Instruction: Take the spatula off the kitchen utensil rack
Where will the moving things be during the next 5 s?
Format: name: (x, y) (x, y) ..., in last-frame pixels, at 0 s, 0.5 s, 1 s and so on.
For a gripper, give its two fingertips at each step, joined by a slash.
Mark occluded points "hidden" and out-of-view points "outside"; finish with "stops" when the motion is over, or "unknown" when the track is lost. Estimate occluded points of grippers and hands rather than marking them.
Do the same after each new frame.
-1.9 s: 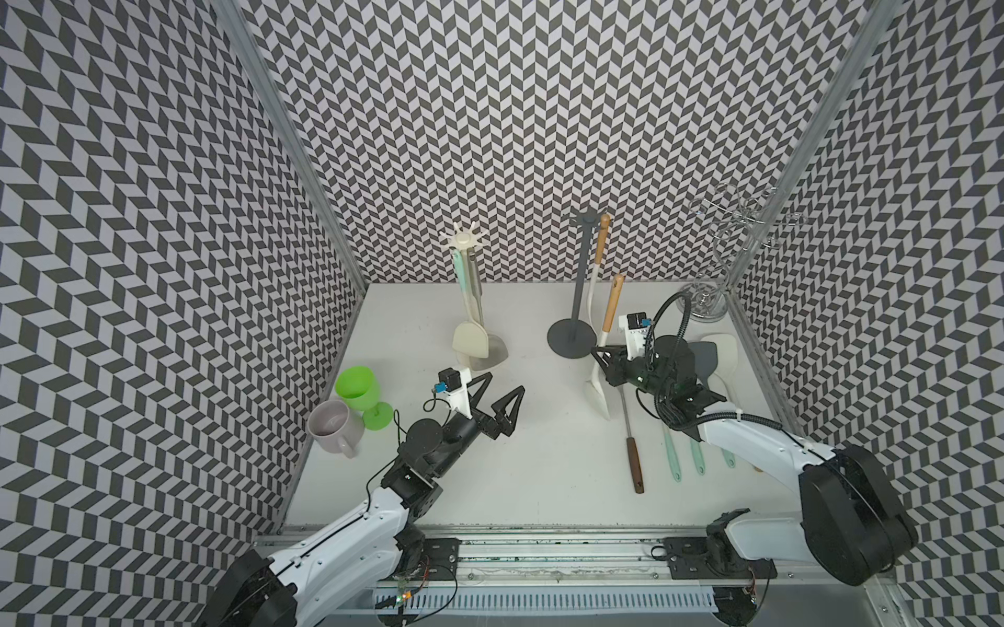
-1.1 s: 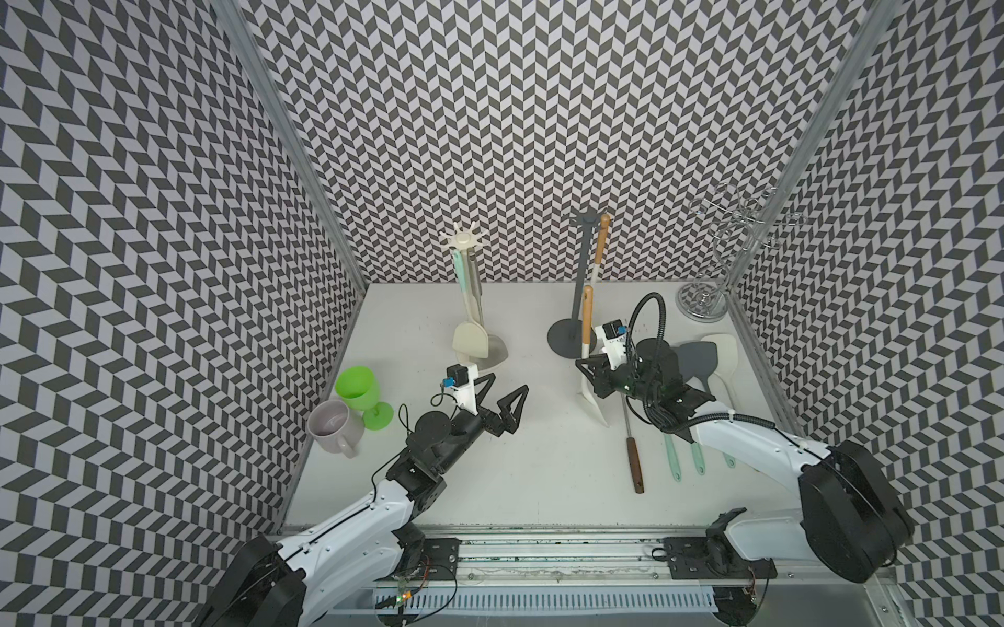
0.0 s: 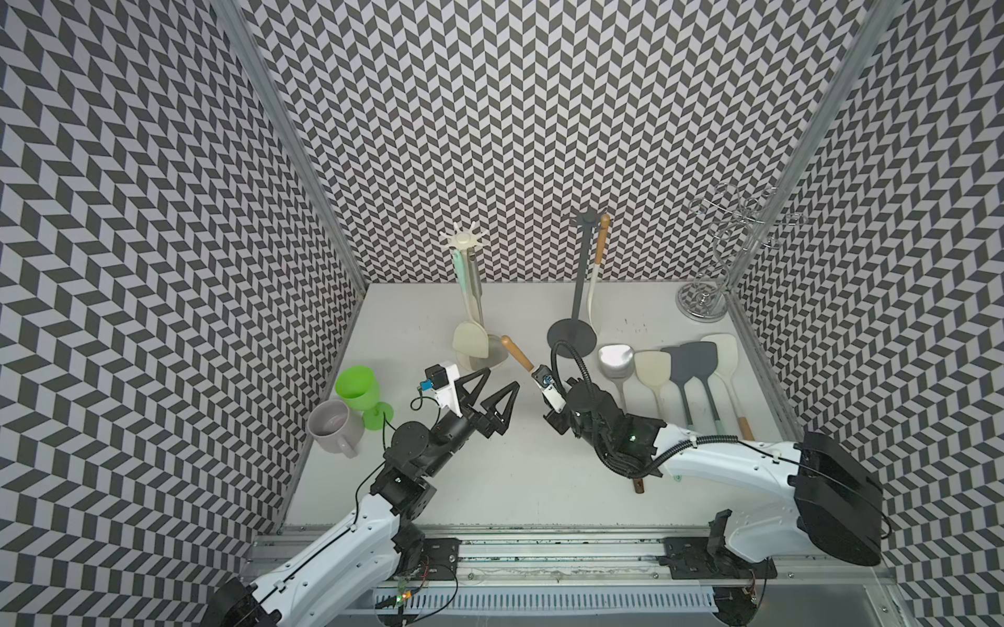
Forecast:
cream spatula with wooden handle: (555, 395) (543, 409) (542, 410) (541, 411) (540, 411) (544, 410) (552, 409) (560, 408) (560, 402) (557, 391) (568, 385)
robot's left gripper: (490, 369)/(517, 384) (488, 369)/(509, 376) (497, 372)/(501, 374) (496, 377)/(500, 379) (493, 378)/(498, 380) (491, 382)/(496, 385) (493, 386)/(500, 390) (508, 401)/(517, 408) (509, 405)/(518, 411) (507, 407)/(515, 413) (501, 396)/(535, 424)
robot's right gripper: (542, 386)/(547, 381) (534, 401)/(538, 396) (535, 402)/(539, 397) (518, 420)/(545, 393) (511, 426)/(545, 400) (517, 401)/(550, 402) (536, 381)/(557, 409) (527, 403)/(539, 426) (522, 405)/(529, 420) (525, 394)/(527, 401) (558, 379)/(560, 385)

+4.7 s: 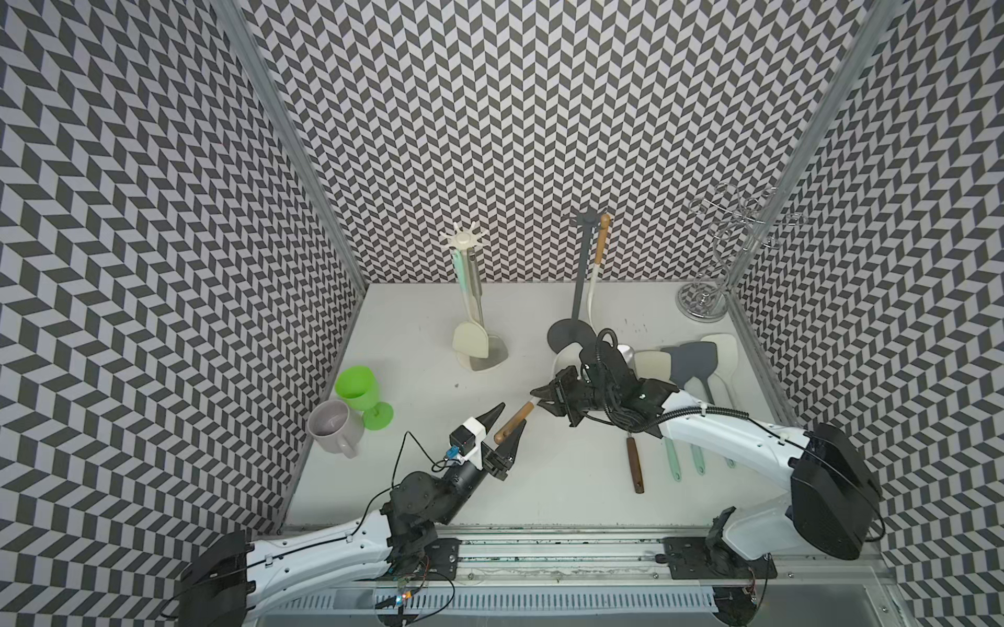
cream spatula with wooden handle: (555, 387) (577, 383) (594, 381) (593, 390) (593, 401) (593, 416) stops
robot's left gripper: (505, 404)/(526, 421) (500, 394)/(536, 423) (490, 382)/(528, 407) (486, 378)/(520, 395) stops
robot's right gripper: (534, 391)/(536, 398) (570, 373)/(572, 380) (587, 380)/(590, 385) (596, 390)/(602, 394) (585, 413)/(591, 414) (590, 423)/(596, 423) (589, 421)/(595, 421) (583, 417)/(597, 417) (571, 412)/(605, 413) (557, 390)/(593, 391) (554, 378)/(588, 380)

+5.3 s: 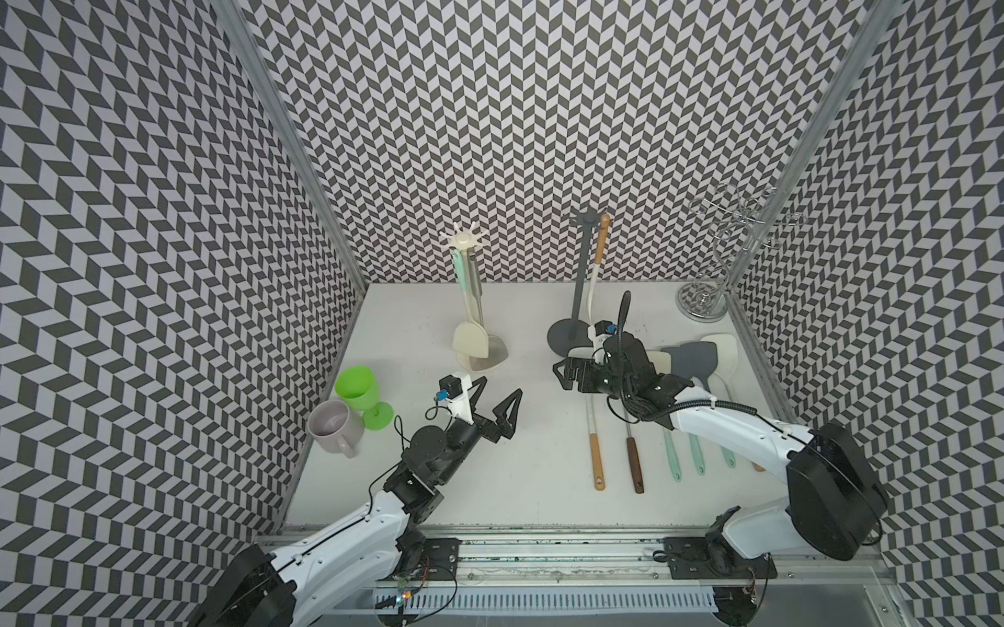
wide cream spatula with wooden handle: (595, 274) (595, 274) (595, 274) (595, 274) (595, 273) (605, 271) (617, 270) (630, 268) (638, 292) (611, 339) (606, 371)
robot's right gripper: (555, 367)/(588, 369) (556, 336)/(591, 334) (577, 307)/(607, 305) (588, 287)/(609, 283) (585, 263)/(601, 259) (590, 258)/(596, 256) (607, 255)/(613, 254) (627, 247)/(634, 247) (630, 274)/(637, 274) (596, 322)/(602, 319) (589, 355)/(596, 352)

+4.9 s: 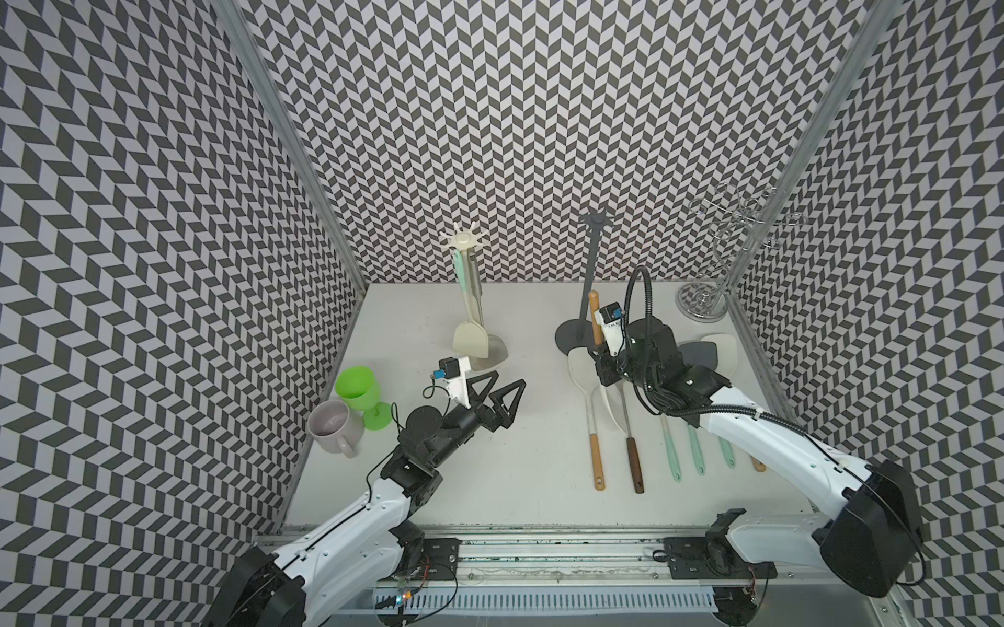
wide cream spatula with wooden handle: (604, 367) (612, 389) (598, 393) (581, 392) (575, 392) (569, 392) (570, 393) (558, 392) (547, 388) (549, 386) (555, 382)
robot's left gripper: (498, 373)/(524, 382) (525, 360)/(548, 362) (541, 352)/(560, 352) (546, 344)/(563, 341) (548, 337)/(555, 335) (547, 334)/(551, 333) (541, 329)/(544, 328) (518, 319)/(523, 319) (493, 335)/(498, 337) (500, 339)/(506, 343) (503, 345)/(511, 351)
robot's right gripper: (588, 350)/(595, 347) (601, 373)/(608, 370) (580, 383)/(587, 379) (571, 373)/(578, 369) (564, 382)/(570, 377) (563, 378)/(571, 372) (545, 370)/(583, 349) (552, 364)/(581, 360) (578, 337)/(586, 360) (547, 369)/(551, 406) (537, 365)/(538, 392)

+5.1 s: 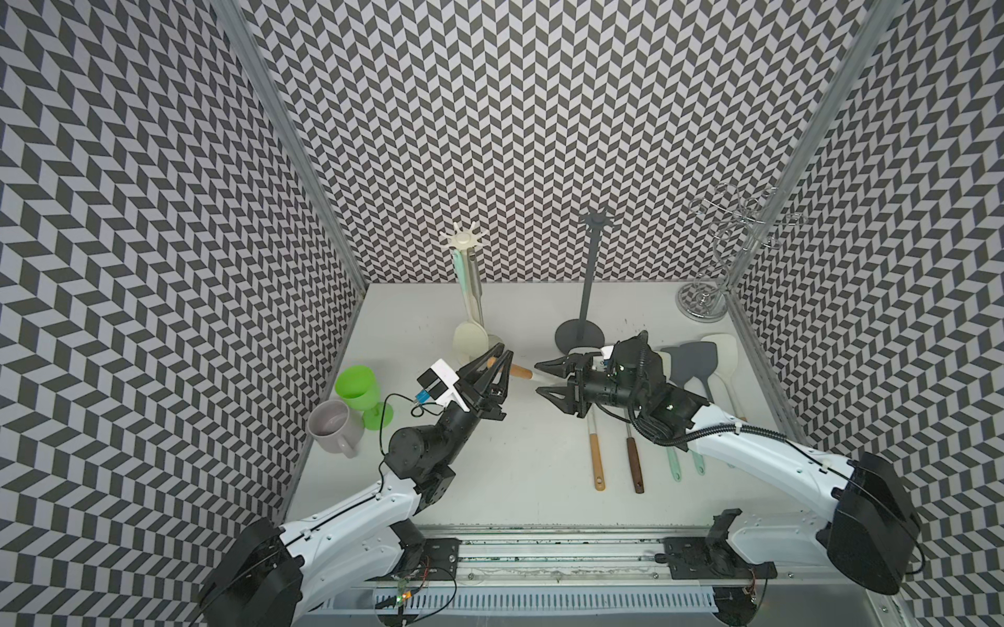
wide cream spatula with wooden handle: (555, 379) (554, 368) (583, 353) (609, 352) (618, 359) (618, 361) (585, 371) (568, 397) (562, 409) (559, 416) (555, 417)
robot's left gripper: (503, 345)/(511, 351) (502, 348)/(510, 354) (500, 344)/(525, 370) (502, 357)/(532, 378) (491, 366)/(526, 382) (485, 367)/(521, 378) (450, 377)/(477, 370) stops
robot's right gripper: (536, 366)/(537, 390) (536, 362)/(536, 373) (567, 352)/(567, 360) (600, 353)/(602, 360) (607, 362)/(611, 366) (607, 370)/(612, 372) (576, 383)/(582, 383) (562, 408)/(568, 409) (560, 417)/(566, 418) (557, 423)/(563, 424) (551, 422)/(559, 423)

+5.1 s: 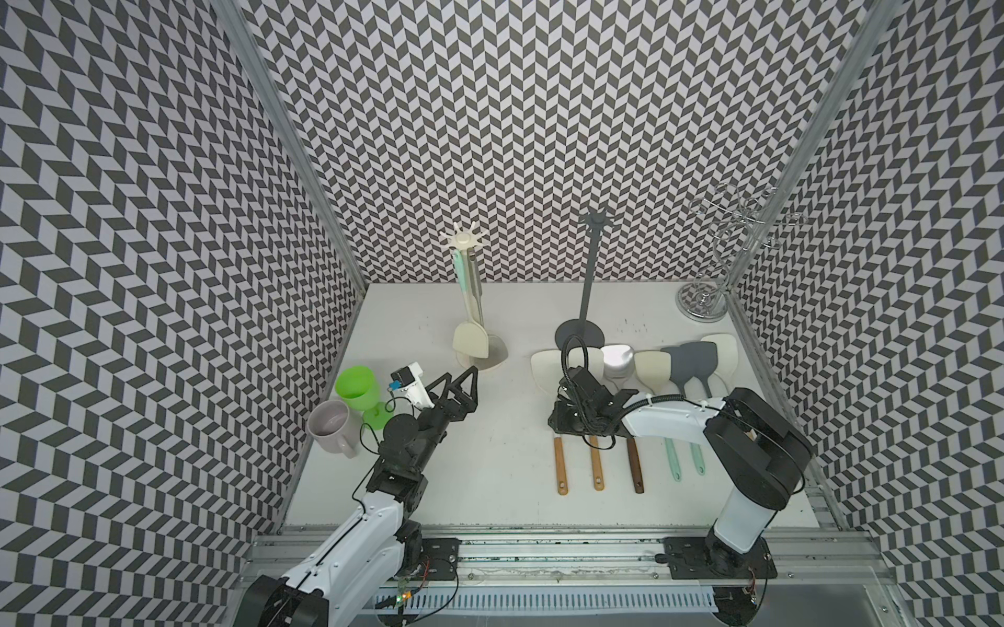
robot's left gripper: (451, 374)/(476, 369) (453, 373)/(478, 370) (468, 372)/(495, 379) (471, 373)/(502, 376) (455, 372)/(482, 367) (448, 377)/(472, 368) (439, 376)/(462, 365) (435, 376)/(458, 366) stops
robot's right gripper: (549, 422)/(559, 423) (538, 416)/(568, 419) (561, 391)/(597, 387) (545, 381)/(573, 367) (506, 344)/(533, 330) (495, 331)/(520, 318) (481, 318)/(500, 308) (479, 311)/(494, 302) (477, 297)/(487, 292) (476, 303)/(479, 301) (486, 305)/(489, 304)

